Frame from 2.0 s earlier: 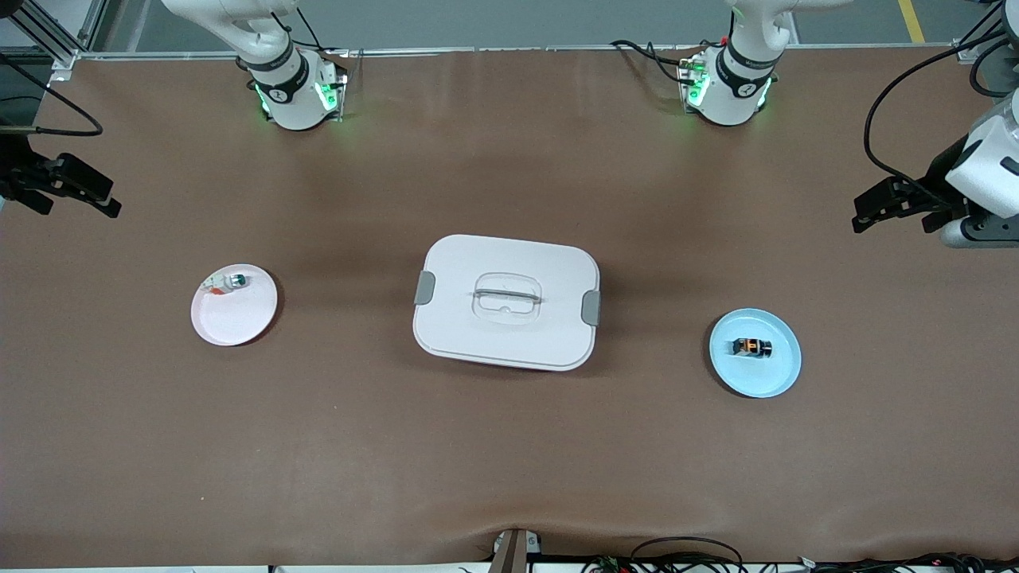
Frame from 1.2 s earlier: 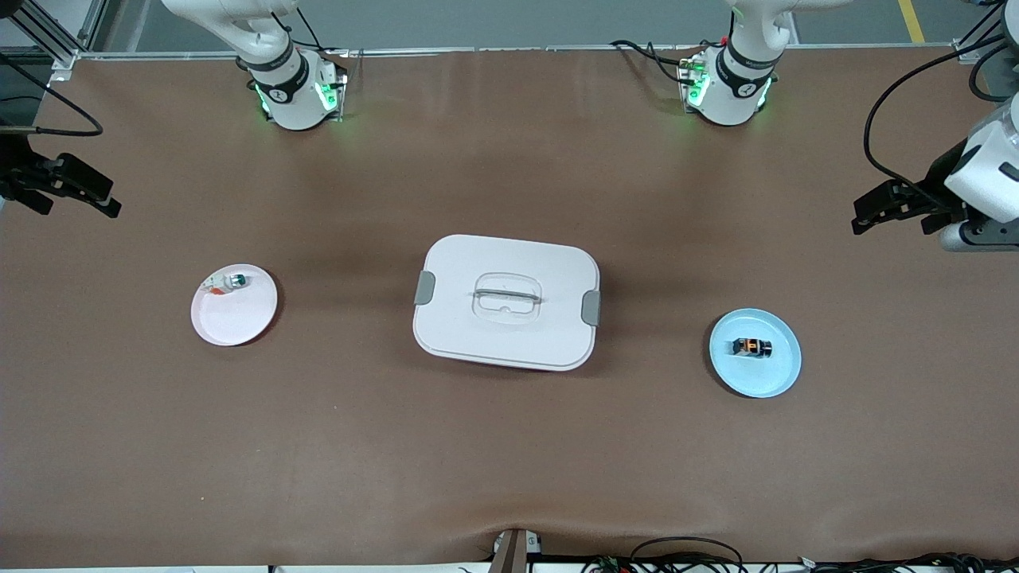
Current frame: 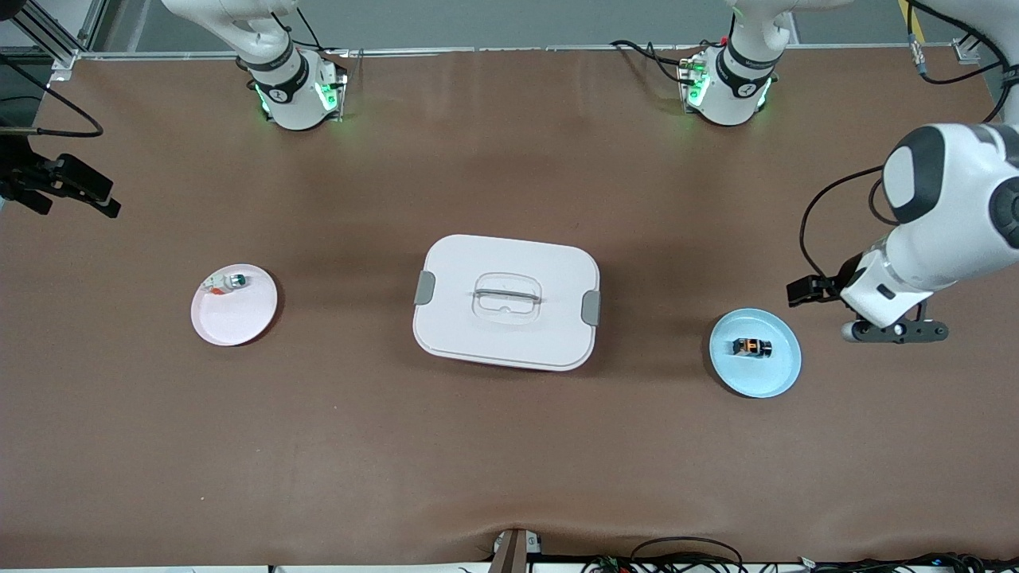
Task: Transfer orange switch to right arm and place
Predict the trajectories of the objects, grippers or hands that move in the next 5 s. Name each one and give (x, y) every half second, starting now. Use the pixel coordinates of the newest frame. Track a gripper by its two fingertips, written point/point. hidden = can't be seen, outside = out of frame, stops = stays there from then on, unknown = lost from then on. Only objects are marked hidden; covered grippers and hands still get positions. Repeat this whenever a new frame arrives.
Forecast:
robot's left gripper: (792, 303)/(843, 303) (760, 328)/(808, 329) (748, 336)/(794, 339) (743, 338)/(789, 343) (732, 343)/(776, 349) (730, 347)/(773, 353) (727, 347)/(770, 353) (726, 346)/(769, 352) (730, 348)/(762, 352) (731, 351)/(763, 355) (747, 346)/(781, 347)
robot's right gripper: (53, 210)/(116, 213) (53, 210)/(116, 213) (53, 210)/(116, 213) (53, 210)/(116, 213) (52, 210)/(115, 213) (52, 210)/(116, 213) (52, 210)/(116, 213) (46, 214)/(111, 214) (70, 243)/(132, 243) (85, 257)/(144, 257) (86, 264)/(143, 266)

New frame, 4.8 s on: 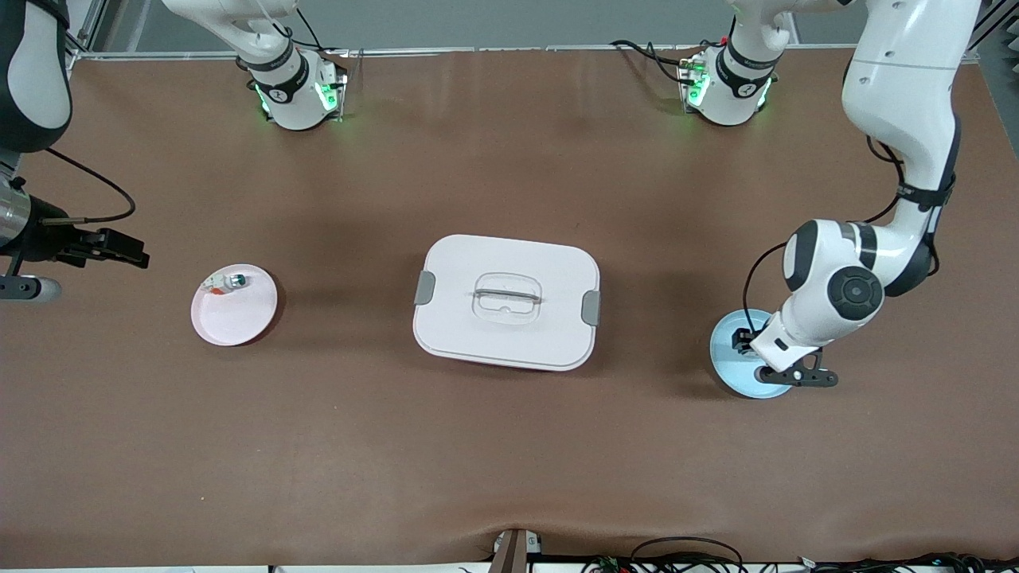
orange and black switch: (747, 342) (756, 323) (728, 311) (650, 301) (545, 290) (453, 280) (408, 255) stops
robot's left gripper: (742, 349)/(776, 351) (754, 327)/(791, 326) (734, 317)/(768, 308) (651, 302)/(678, 279) (536, 298)/(557, 272) (446, 289)/(457, 259) (405, 270)/(405, 234) stops
robot's right gripper: (87, 262)/(145, 263) (91, 269)/(148, 271) (102, 266)/(156, 267) (138, 270)/(184, 269) (170, 270)/(207, 268) (202, 257)/(233, 259) (261, 250)/(288, 249) (309, 230)/(343, 214) (343, 256)/(379, 233) (363, 276)/(395, 251) (382, 276)/(415, 251)

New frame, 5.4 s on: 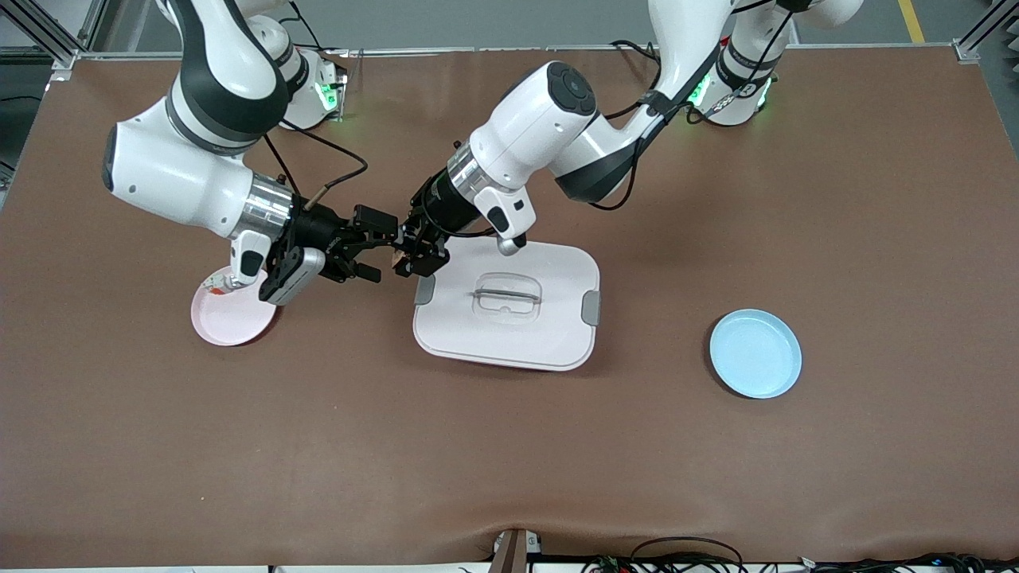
orange and black switch: (401, 255) (401, 255) (401, 255) (401, 255) (396, 262) (380, 279) (322, 297) (267, 301) (211, 305) stops
robot's left gripper: (400, 272)/(400, 237) (398, 271)/(398, 236) (397, 271)/(398, 236) (398, 272)/(399, 237) (399, 275)/(400, 234) (403, 280)/(404, 234) (442, 315)/(443, 271) (516, 333)/(522, 291) (596, 322)/(617, 287) (676, 299)/(719, 278) (753, 279)/(808, 276)
robot's right gripper: (384, 275)/(417, 249) (387, 273)/(419, 246) (386, 274)/(419, 246) (405, 268)/(422, 252) (407, 268)/(421, 254) (382, 288)/(397, 272) (327, 309)/(340, 291) (227, 316)/(237, 296) (201, 317)/(209, 298) (214, 317)/(220, 298) (219, 319)/(224, 302)

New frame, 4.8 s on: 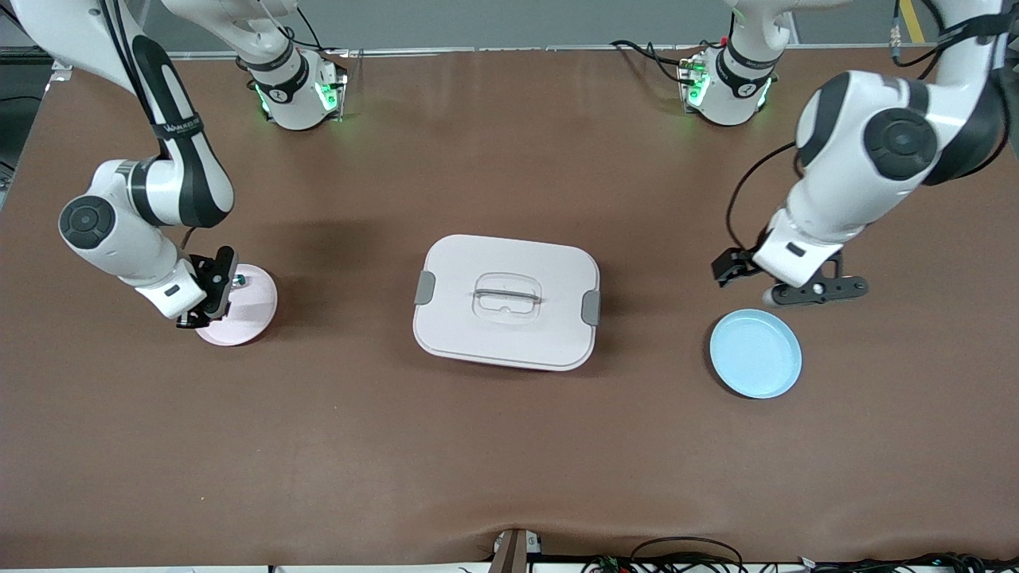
orange and black switch: (210, 310) (219, 310) (227, 309) (232, 309) stops
robot's left gripper: (721, 283)/(774, 277) (798, 275)/(853, 270) (862, 270)/(921, 262) (870, 264)/(931, 255) (863, 264)/(924, 256) (861, 264)/(921, 257) (858, 264)/(919, 257) (855, 254)/(916, 248) (866, 243)/(929, 238) (861, 237)/(925, 234) (861, 236)/(926, 235)
robot's right gripper: (216, 318)/(221, 300) (227, 318)/(231, 301) (236, 316)/(239, 299) (242, 318)/(245, 301) (242, 324)/(246, 298) (237, 324)/(248, 284) (210, 319)/(230, 280) (184, 314)/(220, 283) (168, 298)/(212, 274) (137, 265)/(191, 250) (115, 253)/(173, 246)

